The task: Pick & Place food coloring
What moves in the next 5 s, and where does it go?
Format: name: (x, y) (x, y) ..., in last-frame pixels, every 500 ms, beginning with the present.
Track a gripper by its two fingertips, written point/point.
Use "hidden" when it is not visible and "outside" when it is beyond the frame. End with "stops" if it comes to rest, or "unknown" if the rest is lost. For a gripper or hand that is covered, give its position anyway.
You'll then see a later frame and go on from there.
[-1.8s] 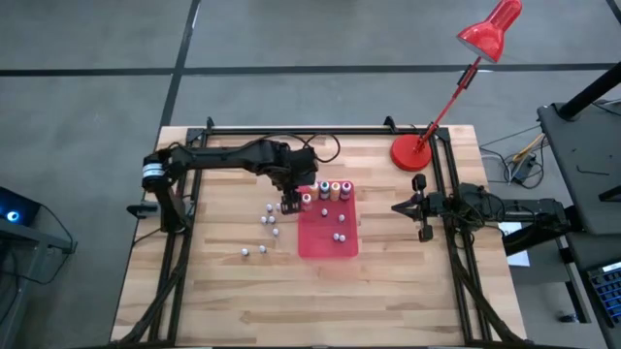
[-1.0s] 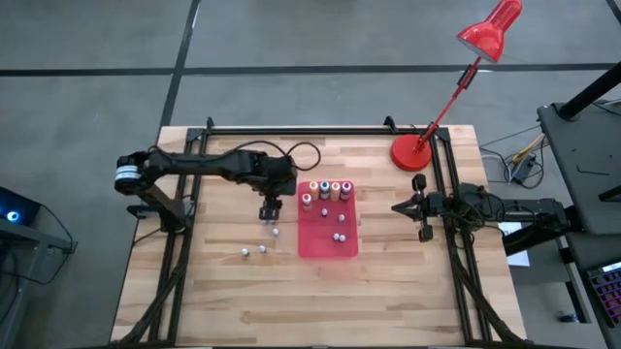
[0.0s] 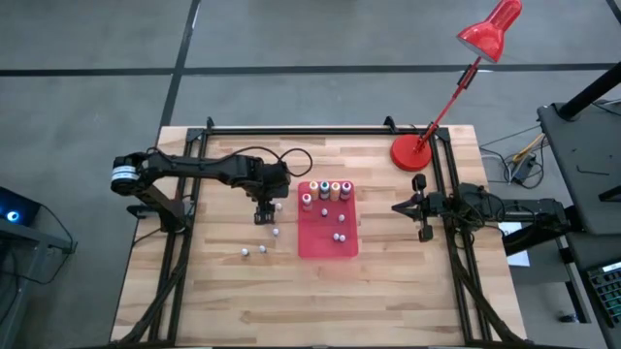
robot's left gripper: (276, 197)/(276, 208) (278, 198)/(275, 210) (284, 197)/(281, 209) (285, 197)/(282, 208) (286, 200)/(283, 210) (285, 202)/(283, 209) (283, 205)/(282, 207) (286, 196)/(286, 198) (293, 194)/(293, 196) (300, 208)/(299, 211) (319, 213)/(319, 215)

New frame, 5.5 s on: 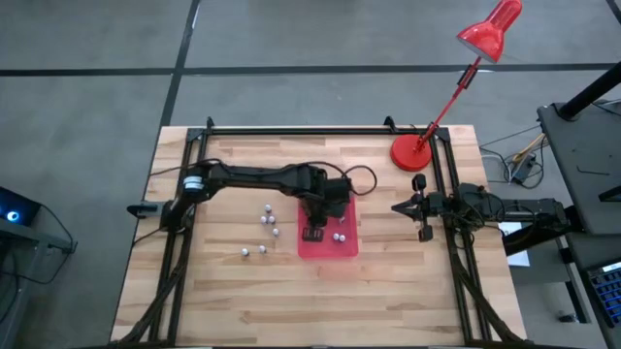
robot's left gripper: (325, 221)/(325, 223) (323, 231)/(322, 234) (324, 238)/(324, 240) (328, 244)/(328, 246) (325, 246)/(325, 249) (326, 244)/(325, 250) (327, 243)/(326, 250) (329, 238)/(328, 245) (318, 234)/(317, 241) (299, 226)/(298, 239) (280, 223)/(278, 236)

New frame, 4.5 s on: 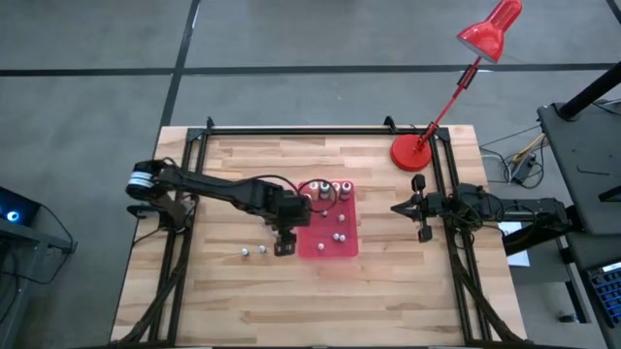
robot's left gripper: (299, 226)/(298, 239) (280, 223)/(278, 236) (264, 239)/(259, 252) (253, 245)/(246, 258) (246, 244)/(239, 256) (251, 247)/(244, 259) (250, 248)/(244, 260) (251, 249)/(246, 261) (250, 251)/(247, 259) stops

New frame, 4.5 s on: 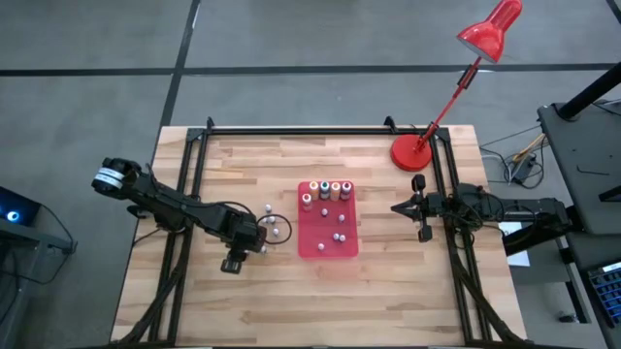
robot's left gripper: (252, 251)/(249, 259) (252, 253)/(250, 257) (252, 253)/(251, 256) (273, 244)/(272, 247) (304, 232)/(303, 236) (323, 226)/(323, 229) (319, 230)/(318, 233) (313, 233)/(312, 236) stops

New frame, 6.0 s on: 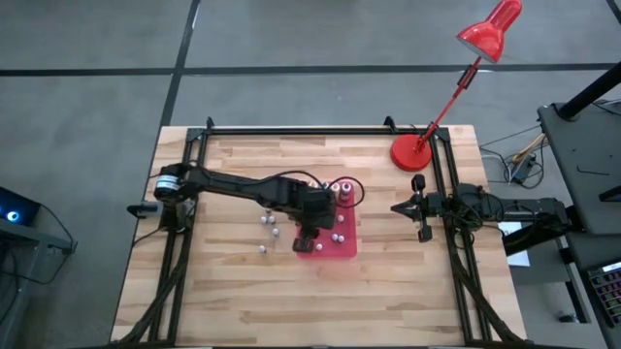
robot's left gripper: (324, 227)/(322, 233) (317, 233)/(315, 239) (291, 237)/(289, 243) (272, 240)/(269, 246) (270, 236)/(264, 249) (264, 239)/(258, 253) (268, 242)/(262, 256) (272, 245)/(266, 259) (270, 246)/(265, 259) (269, 249)/(266, 256) (268, 250)/(267, 254)

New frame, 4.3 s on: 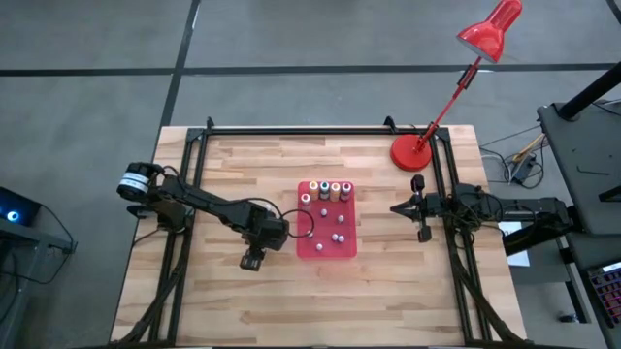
robot's left gripper: (270, 248)/(266, 257) (269, 250)/(267, 254) (271, 249)/(270, 252) (285, 240)/(284, 244) (308, 228)/(307, 231) (325, 222)/(323, 226) (324, 221)/(323, 224) (324, 224)/(322, 227) (323, 225)/(322, 228) (324, 223)/(321, 228) (326, 218)/(324, 223)

